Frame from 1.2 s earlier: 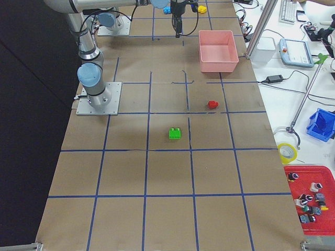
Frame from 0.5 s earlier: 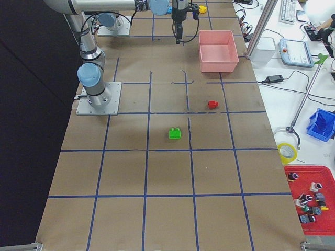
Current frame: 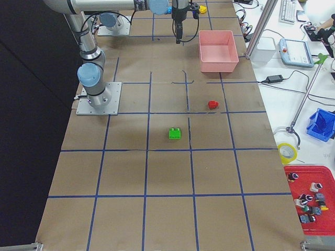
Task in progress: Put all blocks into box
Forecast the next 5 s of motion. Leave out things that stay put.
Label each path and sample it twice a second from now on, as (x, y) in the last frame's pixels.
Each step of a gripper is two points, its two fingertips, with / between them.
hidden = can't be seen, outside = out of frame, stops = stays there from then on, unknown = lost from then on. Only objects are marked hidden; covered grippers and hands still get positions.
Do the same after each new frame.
robot's left gripper: outside outside outside outside outside/(173, 1) (170, 4)/(172, 9) (171, 7)/(172, 12) (170, 9)/(171, 14) (170, 11)/(171, 14) (173, 6)/(174, 9) outside
robot's right gripper: (177, 34)/(178, 44) (177, 35)/(178, 45) (177, 35)/(178, 45) (177, 36)/(178, 46) (179, 41)/(181, 51) (182, 59)/(185, 71) (185, 89)/(187, 101) (182, 108)/(183, 121) (181, 120)/(182, 133) (178, 124)/(178, 137) (176, 125)/(176, 138)

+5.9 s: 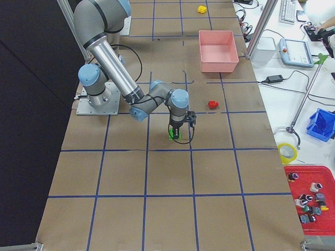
green block: (175, 134) (178, 129) (187, 106) (200, 70) (208, 53) (214, 40) hidden hidden (207, 54) hidden hidden
blue block: hidden (216, 30) (216, 37) (215, 48) (215, 50) (215, 50) (215, 50) (215, 49) (215, 49) hidden hidden
robot's left gripper: (213, 1)/(214, 4) (219, 25)/(218, 30) (218, 35)/(218, 40) (221, 22)/(221, 29) outside/(219, 6) outside outside outside (208, 2)/(203, 6) (206, 6)/(201, 10) (203, 10)/(198, 13)
robot's right gripper: (174, 130)/(174, 139) (176, 126)/(177, 135) (190, 101)/(192, 110) (199, 65)/(203, 74) (204, 37)/(208, 46) (211, 34)/(216, 41) (215, 32)/(221, 39) (214, 29)/(222, 39) (213, 40)/(220, 51) (210, 65)/(214, 76) (208, 84)/(210, 95)

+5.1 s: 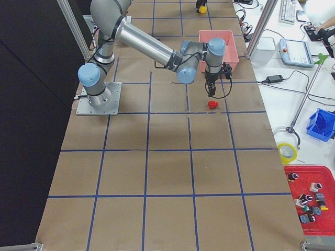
red block: (213, 105) (213, 105) (214, 104) (215, 103) (216, 100) (220, 86) (224, 71) (228, 54) (232, 36) (228, 42) (223, 49)
yellow block: (202, 9) (202, 9) hidden hidden hidden hidden hidden hidden (218, 49) stops
robot's left gripper: (203, 10)/(198, 13) (202, 11)/(199, 13) (205, 3)/(202, 6) outside (219, 2)/(218, 6) (220, 25)/(221, 29) (217, 35)/(219, 40) (217, 19)/(219, 25) outside outside outside
robot's right gripper: (208, 86)/(210, 96) (209, 95)/(210, 105) (210, 97)/(211, 108) (209, 101)/(210, 107) (211, 100)/(212, 104) (214, 87)/(215, 92) (218, 71)/(219, 76) (223, 52)/(225, 56) (226, 38)/(228, 42) (222, 36)/(225, 42) (218, 35)/(224, 45)

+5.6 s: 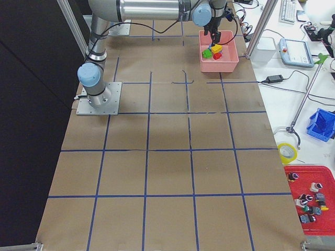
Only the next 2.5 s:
robot's right gripper: (207, 37)/(213, 47) (188, 26)/(191, 37) (173, 34)/(174, 45) (170, 38)/(171, 48) stops

